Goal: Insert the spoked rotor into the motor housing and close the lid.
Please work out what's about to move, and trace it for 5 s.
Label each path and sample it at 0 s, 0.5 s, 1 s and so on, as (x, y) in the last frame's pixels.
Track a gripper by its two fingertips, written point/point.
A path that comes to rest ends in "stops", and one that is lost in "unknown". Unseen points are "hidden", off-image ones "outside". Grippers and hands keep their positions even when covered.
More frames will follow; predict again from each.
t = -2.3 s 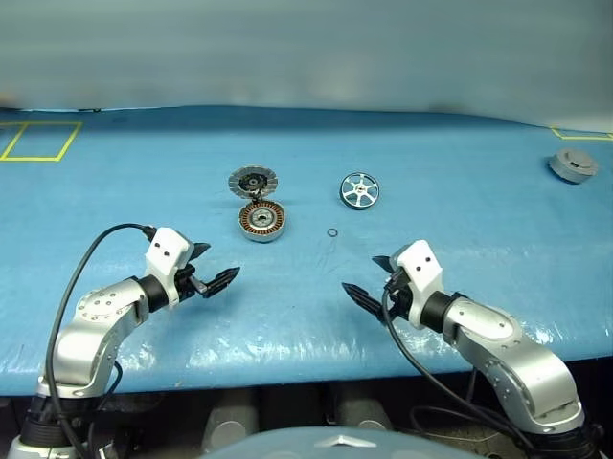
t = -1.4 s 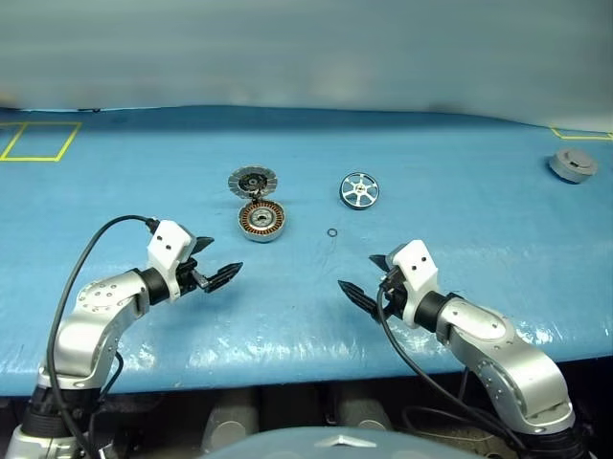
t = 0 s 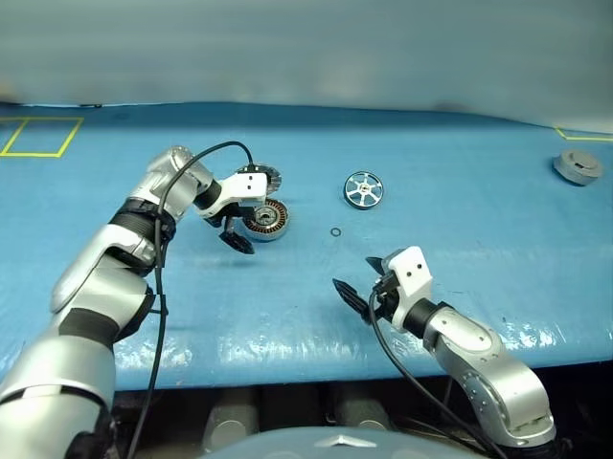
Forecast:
motor housing with copper coils: (265, 219) (265, 219) (265, 219) (265, 219) (265, 220) (265, 222) (266, 225) (272, 233) (284, 255) (294, 268) (301, 268)
round gray motor lid: (257, 180) (257, 180) (257, 180) (257, 180) (257, 181) (259, 184) (260, 187) (266, 194) (277, 215) (287, 227) (294, 228)
left gripper: (262, 219)/(254, 252) (265, 218)/(257, 251) (262, 216)/(256, 248) (260, 216)/(256, 245) (263, 218)/(259, 244) (264, 224)/(262, 245) (266, 228)/(264, 247) (274, 236)/(270, 255) (286, 257)/(283, 278) (298, 267)/(295, 293) (307, 259)/(303, 295)

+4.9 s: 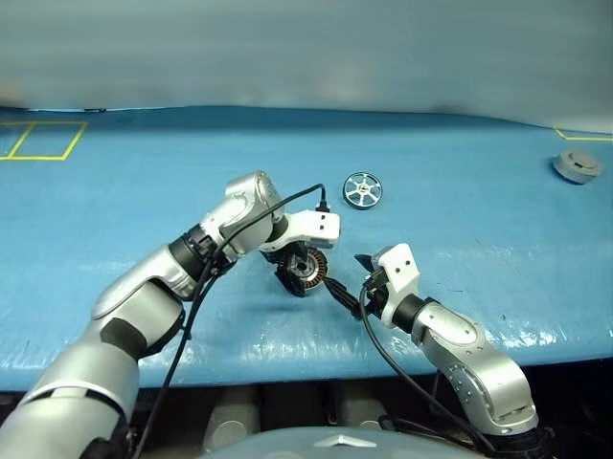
small black washer: hidden (331, 230) (331, 230) (329, 230) (326, 230) (331, 239) (339, 252) (330, 259) (293, 262) stops
left gripper: (306, 261)/(303, 296) (324, 251)/(321, 296) (294, 249)/(311, 290) (261, 258)/(292, 290) (251, 272)/(284, 298) (246, 270)/(280, 293) (243, 266)/(278, 288) (250, 269)/(282, 295) stops
right gripper: (323, 276)/(354, 255) (337, 271)/(369, 252) (336, 249)/(368, 232) (324, 237)/(354, 221) (314, 238)/(343, 222) (323, 243)/(342, 233) (337, 253)/(345, 247) (325, 261)/(335, 254) (290, 264)/(297, 256) stops

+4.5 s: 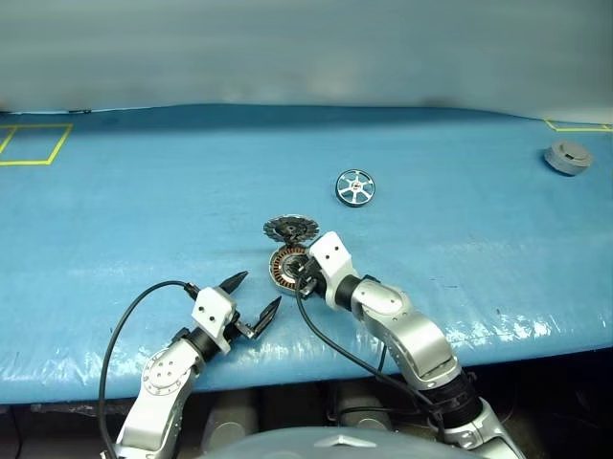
right gripper: (288, 266)/(296, 260) (289, 265)/(296, 260) (290, 265)/(297, 259) (290, 266)/(297, 260) (291, 266)/(298, 260) (341, 233)/(348, 226) (367, 210)/(374, 198) (355, 205)/(362, 187) (344, 202)/(352, 179) (341, 200)/(348, 177) (340, 198)/(346, 174)

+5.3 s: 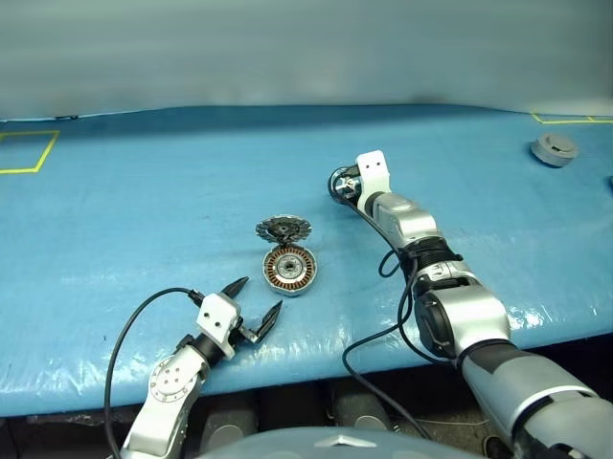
round gray motor lid: (284, 229) (287, 229) (290, 228) (291, 228) (291, 228) (292, 228) (293, 228) (291, 228) (289, 229) (289, 230) (291, 266)
spoked rotor: (347, 186) (354, 201) (347, 222) (318, 241) (294, 258) (298, 261) (298, 264) (296, 266) (294, 266) (295, 266) hidden
right gripper: (339, 198)/(345, 173) (347, 213)/(354, 198) (345, 235)/(352, 222) (319, 255)/(326, 239) (298, 272)/(305, 254) (307, 269)/(315, 245) (315, 260)/(325, 234) (332, 233)/(342, 216) (308, 198)/(314, 193) (268, 222)/(273, 216) (262, 267)/(265, 260)

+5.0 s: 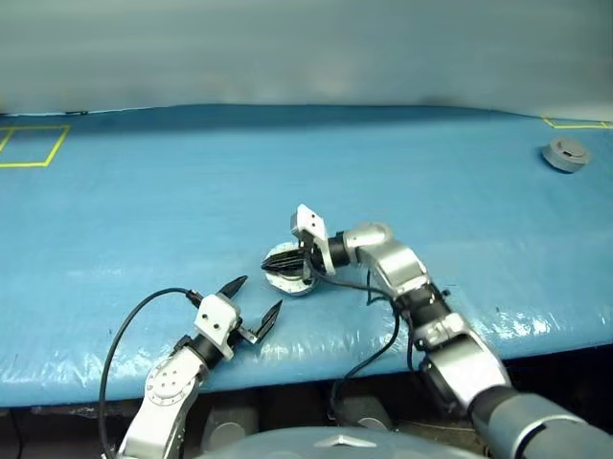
right gripper: (262, 267)/(265, 260) (269, 205)/(273, 200) (292, 248)/(298, 243) (286, 258)/(303, 238) (280, 267)/(302, 238) (275, 276)/(298, 241) (280, 272)/(298, 245) (279, 272)/(298, 245) (273, 271)/(291, 244) stops

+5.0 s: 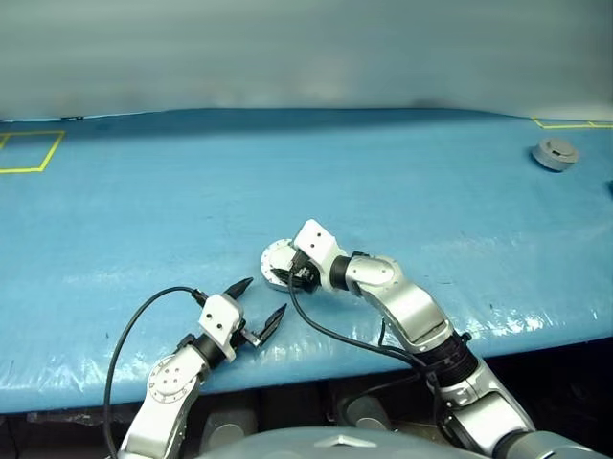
motor housing with copper coils: (287, 266) (284, 267) (276, 269) (275, 270) (282, 269) (284, 268) (284, 267) (282, 267) (281, 266) (284, 263) (285, 263)
round gray motor lid: (287, 262) (284, 263) (276, 266) (275, 267) (282, 265) (284, 264) (284, 263) (282, 263) (281, 262) (284, 259) (285, 258)
right gripper: (271, 270)/(289, 243) (267, 272)/(285, 244) (260, 276)/(278, 247) (260, 277)/(277, 248) (267, 275)/(281, 245) (269, 274)/(281, 243) (270, 273)/(282, 242) (266, 273)/(280, 244) (266, 273)/(278, 242) (270, 270)/(280, 240) (272, 269)/(282, 239)

